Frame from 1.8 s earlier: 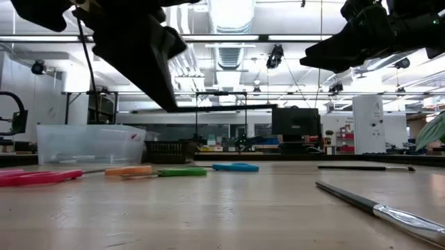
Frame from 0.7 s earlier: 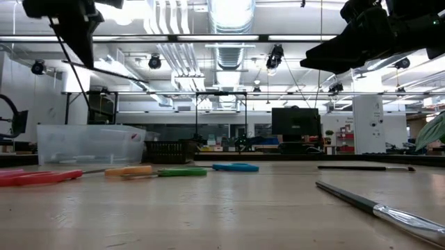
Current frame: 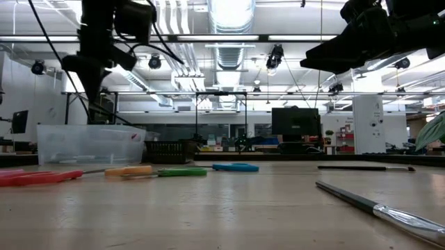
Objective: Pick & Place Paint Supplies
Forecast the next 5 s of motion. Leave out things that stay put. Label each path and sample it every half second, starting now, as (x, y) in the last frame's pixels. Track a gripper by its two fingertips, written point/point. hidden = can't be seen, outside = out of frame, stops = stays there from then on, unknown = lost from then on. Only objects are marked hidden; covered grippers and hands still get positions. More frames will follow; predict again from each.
thin black paintbrush: (104, 111) (104, 126) (101, 145) (99, 156) stops
robot's left gripper: (93, 102)/(93, 102) (98, 117)/(98, 117) (91, 134)/(91, 134) (94, 133)/(90, 135) (113, 122)/(110, 123) (174, 83)/(173, 80) (182, 15)/(180, 10) outside (139, 20)/(133, 15) (139, 21)/(133, 15) (136, 33)/(130, 29)

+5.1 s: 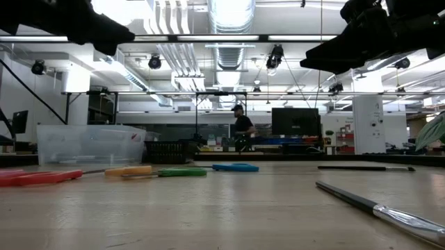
black paintbrush with silver ferrule: (366, 168) (366, 168) (366, 168) (366, 168) (366, 168) (366, 168) (366, 168) (366, 168) (366, 168) (366, 168) (358, 164)
robot's left gripper: (134, 37)/(128, 33) (134, 37)/(128, 33) (134, 37)/(128, 33) (134, 38)/(128, 33) (131, 46)/(125, 42) (129, 52)/(122, 48) stops
robot's right gripper: (306, 55)/(300, 64) (306, 55)/(300, 63) (306, 56)/(301, 68) (330, 82)/(331, 91) (337, 87)/(334, 101) (359, 132)/(354, 132) (373, 159)/(370, 155) (373, 173)/(367, 166) (371, 175)/(367, 172) (368, 174)/(367, 174) (366, 173)/(366, 173)

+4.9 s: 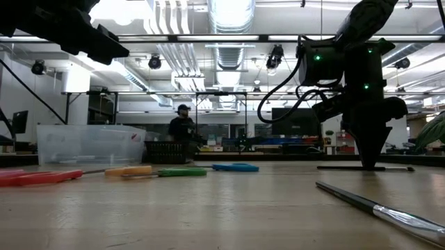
black paintbrush with silver ferrule: (366, 168) (326, 149) (286, 129) (246, 110) (186, 130) (170, 151) (168, 161) (166, 166) stops
robot's left gripper: (128, 54)/(122, 50) (127, 57)/(120, 53) (124, 63)/(117, 60) (121, 68)/(114, 66) (121, 69)/(113, 67) (118, 73)/(111, 71) (116, 77)/(108, 75) (116, 77)/(108, 75) (116, 78)/(108, 75) (115, 79)/(107, 77) (113, 81)/(106, 79)
robot's right gripper: (367, 174)/(367, 174) (351, 157)/(351, 157) (300, 120)/(300, 120) (247, 111)/(247, 111) (194, 132)/(194, 132) (174, 151)/(174, 151) (173, 158)/(174, 158) (171, 158)/(172, 157) (165, 120)/(166, 122) (183, 81)/(186, 84) (256, 58)/(257, 61)

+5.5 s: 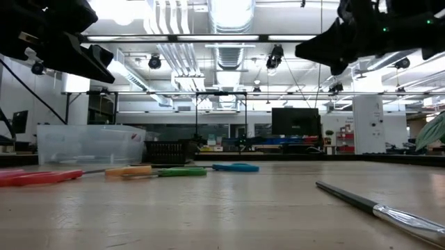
robot's left gripper: (113, 81)/(106, 79) (113, 81)/(106, 79) (113, 81)/(105, 79) (114, 82)/(106, 81) (140, 53)/(136, 47) (172, 101)/(170, 99) (176, 138)/(173, 138) (169, 158)/(166, 161) (166, 164)/(164, 167) (165, 169)/(164, 171) (166, 169)/(166, 170)

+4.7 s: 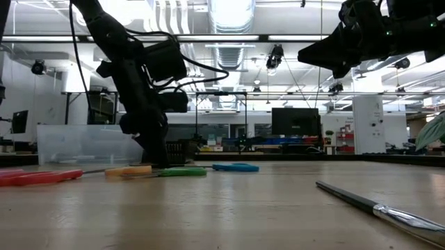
black paintbrush with silver ferrule: (166, 166) (168, 166) (151, 136) (124, 112) (94, 109) (87, 120) (92, 123) (94, 129) (94, 139) (95, 151) (96, 156)
robot's left gripper: (166, 169)/(166, 170) (166, 169)/(166, 170) (163, 142)/(163, 142) (132, 103)/(132, 103) (90, 111)/(90, 111) (89, 120)/(89, 121) (95, 122)/(95, 122) (102, 129)/(102, 130) (97, 136)/(96, 136) (99, 135)/(94, 137) (109, 121)/(106, 122)

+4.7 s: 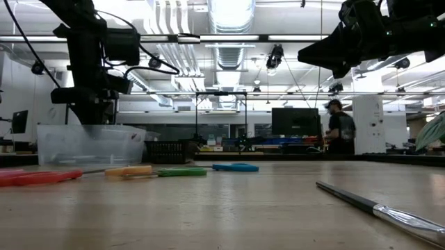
robot's left gripper: (99, 135)/(95, 137) (122, 109)/(121, 108) (171, 70)/(166, 67) (191, 50)/(177, 49) (259, 62)/(238, 63) (294, 91)/(269, 96) (320, 124)/(297, 132) (361, 95)/(351, 101) (378, 132)/(369, 137) (364, 160)/(353, 164) (352, 174)/(341, 178)

